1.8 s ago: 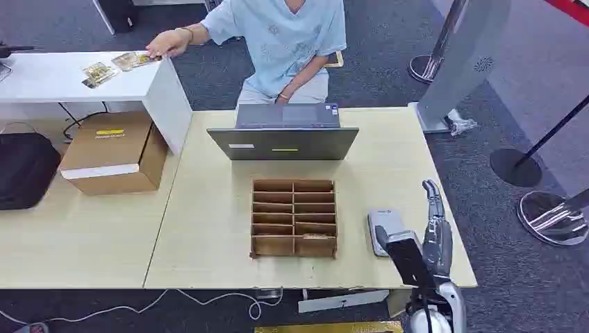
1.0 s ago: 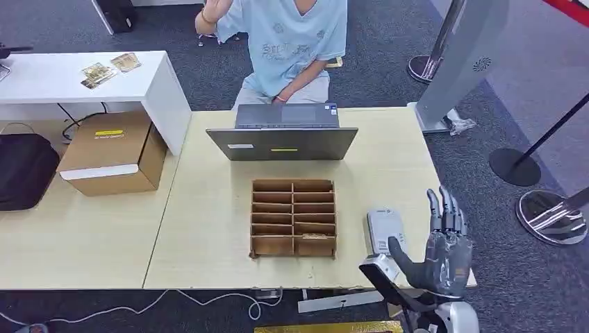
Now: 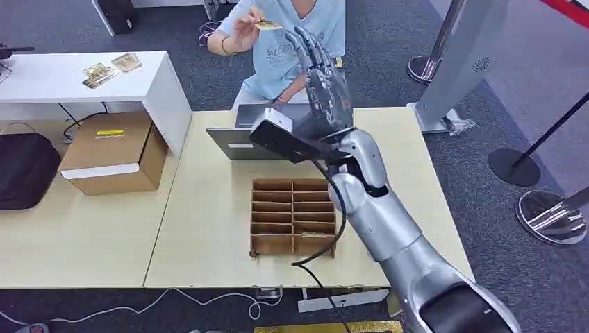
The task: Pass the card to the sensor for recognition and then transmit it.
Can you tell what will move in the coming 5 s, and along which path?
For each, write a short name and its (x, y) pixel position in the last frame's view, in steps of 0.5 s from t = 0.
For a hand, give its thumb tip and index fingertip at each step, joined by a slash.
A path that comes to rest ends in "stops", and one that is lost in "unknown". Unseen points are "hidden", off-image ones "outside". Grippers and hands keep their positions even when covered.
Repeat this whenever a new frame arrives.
green and gold picture card: (268, 25) (253, 36) (267, 72) (279, 72) (303, 35) (343, 41) (374, 125) (384, 189) (390, 226) (392, 228) (395, 225)
five-fingered robot hand: (293, 118)/(286, 34) (276, 102)/(239, 33) (278, 97)/(253, 33) (286, 81)/(273, 45) (305, 43)/(299, 21) (348, 50)/(353, 38) (382, 134)/(392, 127) (393, 197)/(405, 191) (397, 233)/(411, 228) stops
human hand on the left: (259, 27)/(261, 19) (242, 34)/(240, 25) (258, 63)/(261, 60) (268, 70)/(274, 64) (290, 41)/(293, 29) (300, 63)/(308, 67) (283, 97)/(284, 106) (276, 106)/(274, 114) stops

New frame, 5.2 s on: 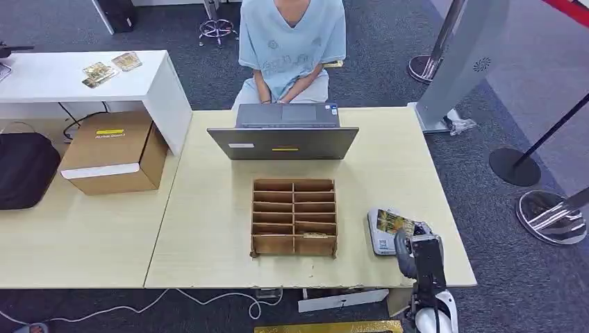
green and gold picture card: (397, 224) (399, 217) (402, 209) (416, 202) (422, 201) (423, 204) (423, 207) (410, 209) (404, 208) (406, 211) (410, 216)
five-fingered robot hand: (401, 231)/(414, 226) (405, 224)/(416, 219) (408, 213)/(420, 208) (422, 207)/(433, 201) (428, 206)/(439, 200) (429, 208)/(440, 203) (430, 211)/(441, 206) (417, 213)/(428, 207) (411, 211)/(422, 205) (413, 213)/(424, 207) (418, 219)/(429, 213)
human hand on the left: (273, 108)/(271, 115) (270, 108)/(268, 115) (264, 107)/(260, 114) (240, 107)/(229, 111) (238, 106)/(223, 108) (250, 102)/(235, 104) (263, 98)/(247, 101) (285, 51)/(285, 57) (292, 40)/(300, 46) (292, 51)/(302, 55) (295, 61)/(304, 65)
human hand on the right: (271, 107)/(266, 114) (271, 106)/(265, 113) (271, 105)/(265, 112) (271, 104)/(264, 112) (270, 103)/(264, 110) (269, 101)/(263, 108) (269, 98)/(262, 106) (277, 56)/(271, 58) (281, 47)/(274, 50) (281, 58)/(271, 61) (282, 70)/(269, 71)

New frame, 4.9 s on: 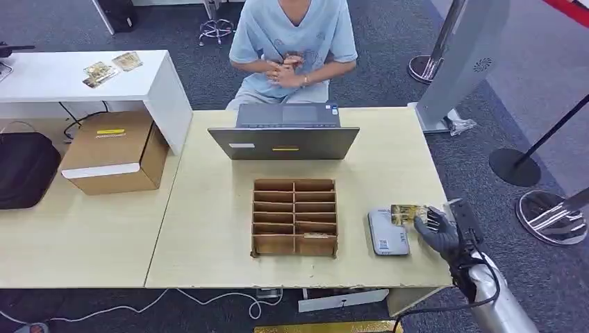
green and gold picture card: (410, 215) (413, 220) (412, 220) (405, 219) (398, 218) (399, 219) (400, 219) (401, 219) (400, 219) (391, 215) (388, 211)
five-fingered robot hand: (417, 218)/(428, 212) (422, 223)/(433, 216) (420, 223)/(431, 216) (414, 222)/(424, 214) (406, 221)/(417, 213) (406, 221)/(417, 213) (408, 222)/(418, 213) (408, 221)/(419, 214) (406, 222)/(417, 217) (398, 219)/(409, 213) (395, 215)/(407, 210)
human hand on the left: (294, 57)/(304, 61) (298, 75)/(306, 80) (300, 82)/(307, 88) stops
human hand on the right: (280, 65)/(267, 66) (290, 86)/(279, 91) (294, 95)/(283, 101) stops

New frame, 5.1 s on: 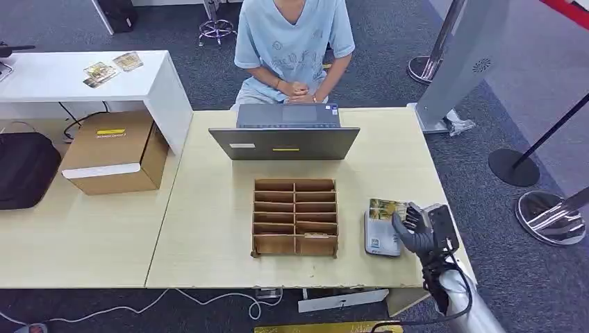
green and gold picture card: (388, 211) (397, 194) (378, 161) (375, 105) (325, 86) (296, 85) (301, 76) (280, 62) (204, 53) (145, 49) (144, 53)
five-fingered robot hand: (396, 214)/(407, 210) (402, 201)/(413, 194) (383, 166)/(391, 157) (380, 110)/(387, 101) (333, 91)/(335, 77) (302, 90)/(294, 73) (309, 84)/(299, 58) (333, 81)/(328, 25) (409, 98)/(417, 51) (494, 176)/(512, 153) (442, 229)/(472, 192)
human hand on the left: (301, 84)/(308, 91) (301, 84)/(308, 91) (301, 84)/(309, 91) (301, 81)/(309, 90) (297, 76)/(301, 70) (287, 82)/(292, 87) (292, 73)/(300, 83) (274, 59)/(279, 67) (207, 48)/(197, 50) (158, 47)/(151, 46) (200, 80)/(195, 87)

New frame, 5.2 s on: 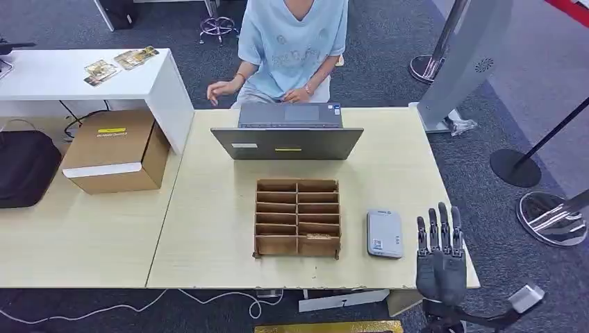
five-fingered robot hand: (421, 250)/(456, 208) (401, 237)/(432, 190) (395, 236)/(430, 187) (377, 230)/(432, 184) (355, 245)/(391, 197) (333, 266)/(340, 213) (332, 268)/(339, 216) (331, 267)/(337, 216) (329, 263)/(334, 213) (324, 257)/(327, 211) (320, 251)/(323, 217)
human hand on the left: (216, 94)/(213, 104) (265, 108)/(260, 116) stops

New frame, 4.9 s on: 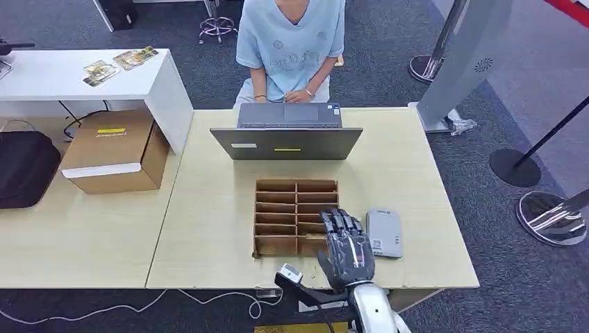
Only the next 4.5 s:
pale yellow picture card: (318, 237) (318, 237) (319, 239) (320, 238) (320, 237) (321, 232) (323, 226) (324, 220) (319, 205) (312, 162)
five-fingered robot hand: (320, 252)/(323, 214) (320, 247)/(321, 226) (322, 245)/(321, 232) (322, 243)/(322, 231) (322, 242)/(323, 230) (324, 238)/(324, 227) (326, 232)/(326, 222) (328, 227)/(328, 218) (327, 216)/(327, 207) (319, 174)/(319, 163)

